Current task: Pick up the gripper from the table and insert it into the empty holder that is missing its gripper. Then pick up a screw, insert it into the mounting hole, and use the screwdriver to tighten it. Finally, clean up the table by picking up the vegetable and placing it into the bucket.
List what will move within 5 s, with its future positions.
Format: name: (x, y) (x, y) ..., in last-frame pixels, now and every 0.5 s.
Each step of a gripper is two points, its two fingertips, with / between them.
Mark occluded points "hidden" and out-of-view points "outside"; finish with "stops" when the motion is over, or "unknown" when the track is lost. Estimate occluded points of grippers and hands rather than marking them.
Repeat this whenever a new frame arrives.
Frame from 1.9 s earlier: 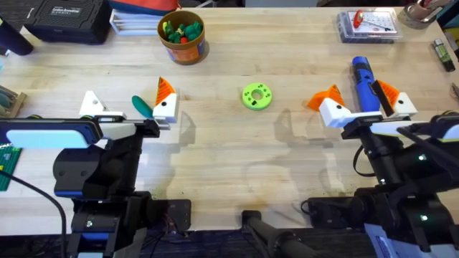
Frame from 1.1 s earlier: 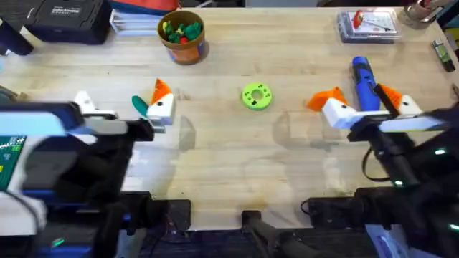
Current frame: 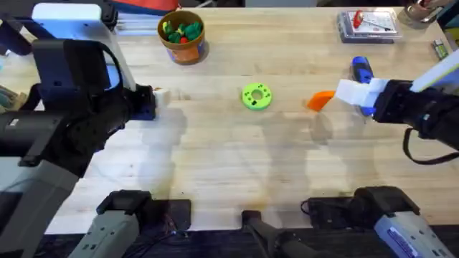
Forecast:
left gripper: (97, 90)/(162, 89) (176, 32)/(241, 64) (189, 31)/(254, 67) (193, 59)/(254, 103) (186, 85)/(245, 127) (184, 92)/(241, 132) (184, 93)/(240, 133) (185, 95)/(240, 133) (186, 98)/(240, 132) stops
right gripper: (331, 93)/(356, 91) (332, 95)/(356, 92) (332, 95)/(356, 92) (332, 95)/(356, 92) (332, 95)/(356, 92) (332, 95)/(356, 92) (332, 95)/(356, 92) (331, 95)/(355, 93) (328, 96)/(353, 93) (321, 99)/(344, 94) (315, 102)/(334, 96)

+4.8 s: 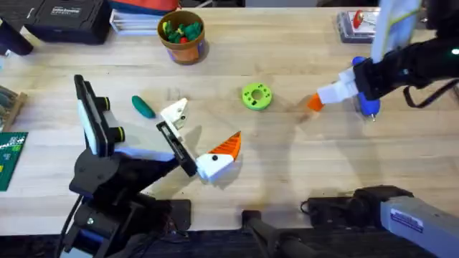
orange gripper finger: (320, 100) (320, 100) (321, 100) (331, 87) (322, 60) (257, 83) (214, 99) (207, 103) (202, 103) (191, 104) (183, 103)
left gripper: (186, 99)/(240, 131) (186, 99)/(240, 131) (186, 99)/(240, 131) (186, 99)/(240, 131) (186, 99)/(240, 131) (186, 99)/(240, 131) (186, 99)/(240, 131) (186, 99)/(240, 130) (184, 98)/(239, 128) (178, 96)/(235, 123) (172, 94)/(230, 116)
right gripper: (314, 102)/(337, 95) (316, 102)/(330, 97) (317, 102)/(323, 100) (327, 90)/(333, 88) (318, 58)/(323, 63) (255, 83)/(258, 88) (216, 97)/(219, 105) (211, 99)/(214, 107) (204, 99)/(207, 108) (195, 98)/(199, 108) (187, 97)/(192, 106)

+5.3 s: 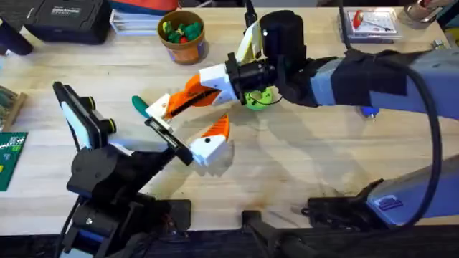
orange gripper finger: (181, 102) (186, 99) (183, 103) (181, 105) (179, 105) (177, 105) (179, 105) (187, 108) (197, 113) stops
left gripper: (169, 94)/(227, 113) (173, 95)/(230, 117) (173, 95)/(230, 117) (172, 95)/(229, 116) (170, 95)/(227, 114) (170, 95)/(227, 113) (172, 95)/(229, 116) (187, 99)/(235, 126) (213, 107)/(243, 138) (219, 109)/(245, 141) (219, 110)/(245, 141)
right gripper: (184, 95)/(190, 103) (188, 92)/(194, 100) (185, 94)/(192, 103) (181, 97)/(189, 106) (177, 97)/(185, 106) (176, 96)/(184, 106) (176, 96)/(185, 107) (179, 94)/(190, 107) (183, 89)/(195, 103) (206, 58)/(220, 78) (238, 73)/(263, 86)

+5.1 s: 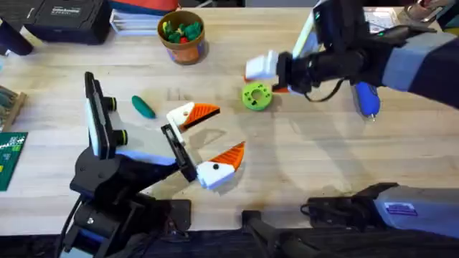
small black screw: (254, 102) hidden hidden hidden hidden (236, 91) (200, 96) (187, 109) (186, 113) stops
right gripper: (245, 79)/(272, 89) (246, 94)/(269, 96) (248, 104)/(264, 100) (250, 105)/(258, 102) (251, 99)/(256, 97) (234, 90)/(238, 89) (198, 94)/(202, 95) (185, 107)/(189, 108) (184, 110)/(188, 111) stops

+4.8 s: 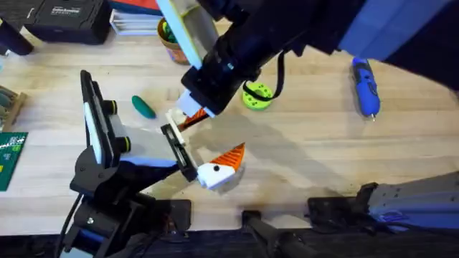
orange gripper finger: (198, 115) (198, 115) (199, 115) (199, 115) (199, 115) (199, 115) (202, 118) (212, 130) stops
small black screw: (184, 114) hidden hidden hidden hidden (186, 113) (188, 116) (196, 131) stops
left gripper: (219, 109)/(245, 143) (219, 109)/(245, 143) (219, 110)/(245, 143) (220, 110)/(245, 144) (220, 110)/(245, 144) (221, 110)/(245, 144) (223, 113)/(243, 141) (232, 125)/(233, 127) stops
right gripper: (183, 112)/(187, 112) (184, 113)/(188, 112) (184, 113)/(188, 112) (184, 114)/(189, 113) (176, 123)/(196, 108) (203, 105)/(229, 89) (250, 116)/(275, 94) (272, 123)/(292, 102) (288, 87)/(318, 82) (339, 61)/(374, 63) (345, 72)/(378, 71)

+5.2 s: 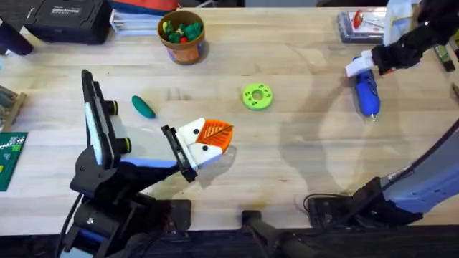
blue electric screwdriver: (366, 87) (363, 87) (368, 90) (356, 64) (325, 42) (227, 41) (188, 56) (187, 56) (185, 57) stops
right gripper: (348, 76)/(379, 75) (351, 73)/(371, 75) (356, 76)/(375, 79) (356, 34)/(372, 35) (331, 1)/(345, 0) (215, 5)/(231, 2) (161, 27)/(172, 12) (161, 34)/(171, 18) (160, 36)/(171, 20) (158, 37)/(170, 20) (156, 38)/(168, 20)

